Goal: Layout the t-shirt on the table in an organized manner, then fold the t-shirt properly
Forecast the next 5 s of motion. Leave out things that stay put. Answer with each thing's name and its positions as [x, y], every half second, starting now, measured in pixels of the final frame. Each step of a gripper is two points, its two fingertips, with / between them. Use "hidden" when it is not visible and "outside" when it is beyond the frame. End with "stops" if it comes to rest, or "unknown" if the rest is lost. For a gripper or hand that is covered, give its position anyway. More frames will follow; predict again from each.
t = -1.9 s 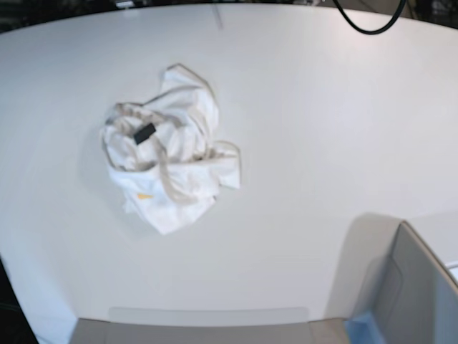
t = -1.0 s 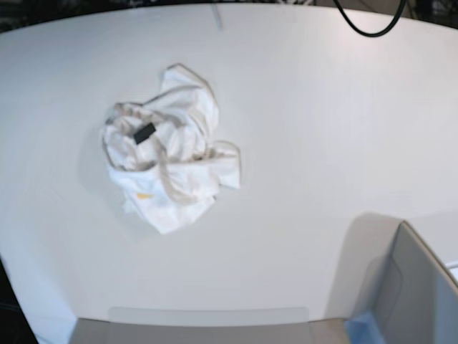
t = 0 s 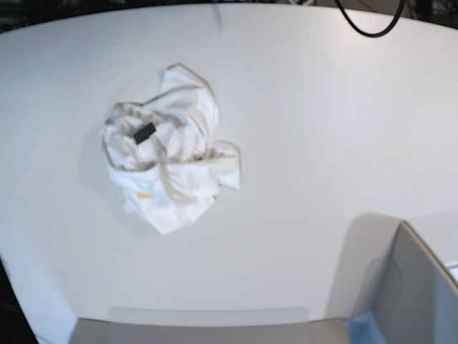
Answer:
robot's left gripper: outside outside outside outside outside outside outside [359, 14]/[358, 14] [329, 52]/[328, 52] [272, 79]/[271, 78] [271, 80]/[270, 80]
robot's right gripper: outside outside outside outside outside outside outside [94, 46]/[94, 46] [90, 105]/[89, 105] [103, 129]/[94, 131] [143, 121]/[129, 127]

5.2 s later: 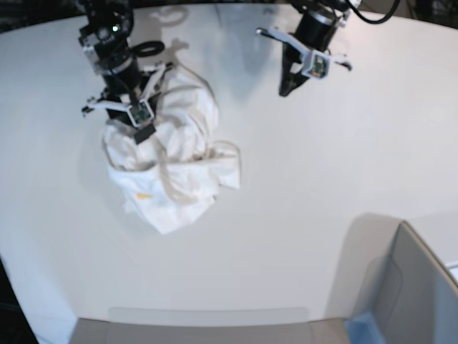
white printed t-shirt: [172, 151] [172, 151] [173, 154] [164, 153] [155, 152] [155, 152] [154, 152] [152, 155] [157, 175] [181, 220] [215, 274]
robot's left gripper: [273, 80]/[272, 79] [260, 85]/[259, 85] [254, 90]/[254, 90] [251, 91]/[250, 91] [188, 93]/[184, 89] [189, 101]/[173, 88] [189, 103]/[169, 90] [187, 98]/[168, 86] [202, 134]/[200, 133] [279, 228]/[277, 228] [363, 291]/[362, 291]
robot's right gripper: [144, 124]/[131, 129] [136, 131]/[123, 136] [134, 141]/[133, 141] [60, 177]/[58, 177] [37, 147]/[37, 147] [38, 145]/[37, 145] [39, 140]/[38, 140] [39, 139]/[38, 138] [39, 163]/[38, 163] [42, 245]/[41, 245] [16, 284]/[15, 283]

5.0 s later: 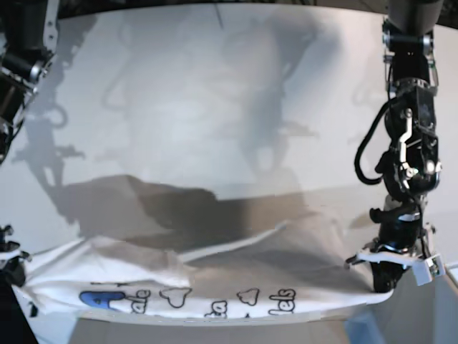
white printed t-shirt: [215, 274] [179, 210] [197, 192] [197, 192] [197, 192] [197, 192] [197, 192] [196, 191] [197, 188] [202, 185] [204, 185]
robot's left gripper: [363, 291]/[362, 291] [356, 232]/[351, 234] [335, 242]/[321, 244] [340, 203]/[325, 205] [332, 174]/[318, 176] [332, 174]/[317, 176] [332, 175]/[317, 177] [332, 175]/[318, 177] [330, 158]/[317, 163] [350, 126]/[336, 129] [341, 113]/[327, 115]
robot's right gripper: [16, 284]/[15, 283] [30, 220]/[30, 220] [41, 212]/[40, 212] [46, 229]/[38, 226] [86, 152]/[79, 149] [89, 138]/[83, 132] [95, 145]/[90, 139] [98, 152]/[98, 151] [76, 149]/[75, 148] [68, 160]/[67, 159] [78, 173]/[77, 172]

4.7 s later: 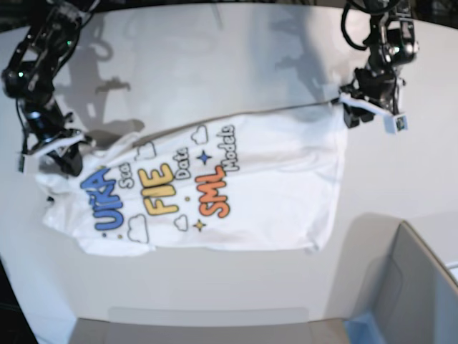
white printed t-shirt: [204, 184] [204, 185] [205, 187] [208, 189] [203, 194] [202, 196] [202, 196] [202, 196] [202, 196] [202, 196] [205, 214]
robot's left gripper: [348, 122]/[335, 125] [331, 105]/[318, 106] [333, 121]/[324, 123] [351, 130]/[350, 130] [368, 159]/[368, 160] [344, 202]/[338, 207] [338, 192]/[329, 199] [325, 176]/[315, 182] [327, 189]/[318, 197] [313, 196]/[311, 197] [359, 212]/[358, 213]
robot's right gripper: [72, 173]/[71, 173] [77, 173]/[76, 173] [76, 172]/[76, 172] [65, 187]/[64, 187] [52, 203]/[51, 203] [66, 213]/[66, 213] [64, 209]/[63, 209] [66, 206]/[65, 206] [66, 203]/[65, 203] [67, 203]/[66, 203] [75, 246]/[75, 246]

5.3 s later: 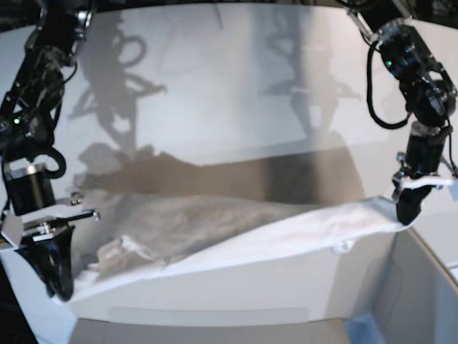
white printed t-shirt: [208, 232] [259, 262] [340, 158] [397, 120] [438, 125] [404, 165] [304, 226] [301, 219] [264, 210] [260, 207] [256, 206]
robot's left gripper: [396, 224]/[396, 224] outside outside outside outside [406, 302]/[406, 302] outside outside [418, 269]/[418, 270] [426, 258]/[427, 259] [418, 260]/[419, 261]
robot's right gripper: [56, 297]/[55, 297] outside outside [33, 300]/[33, 300] [260, 182]/[250, 191] [307, 138]/[299, 149] [300, 160]/[291, 168] [270, 159]/[261, 165] [159, 251]/[148, 253] [215, 179]/[204, 184] [168, 190]/[157, 194]

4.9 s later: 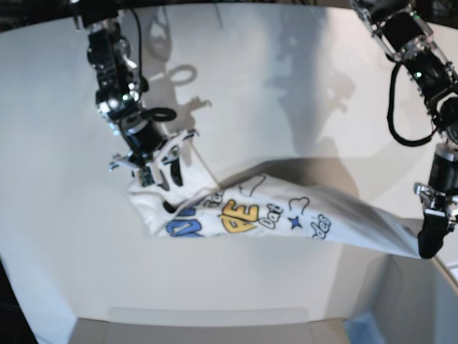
white printed t-shirt: [256, 206] [256, 206] [258, 207] [258, 207] [258, 206] [258, 205] [270, 212] [284, 222] [298, 232] [298, 230] [294, 224]
robot's left gripper: [418, 260]/[418, 261] [418, 260]/[418, 261] [422, 261]/[422, 261] [422, 261]/[422, 261] [422, 261]/[422, 261] [420, 256]/[421, 257] [420, 251]/[420, 252] [435, 313]/[435, 314] [430, 313]/[430, 313] [430, 313]/[430, 314] [422, 297]/[422, 298]
robot's right gripper: [172, 186]/[161, 189] [185, 199]/[175, 206] [181, 202]/[172, 209] [190, 209]/[181, 215] [192, 213]/[192, 213] [187, 231]/[186, 231] [187, 209]/[178, 215] [197, 181]/[190, 187] [209, 204]/[202, 210] [207, 217]/[203, 220] [197, 216]/[197, 217]

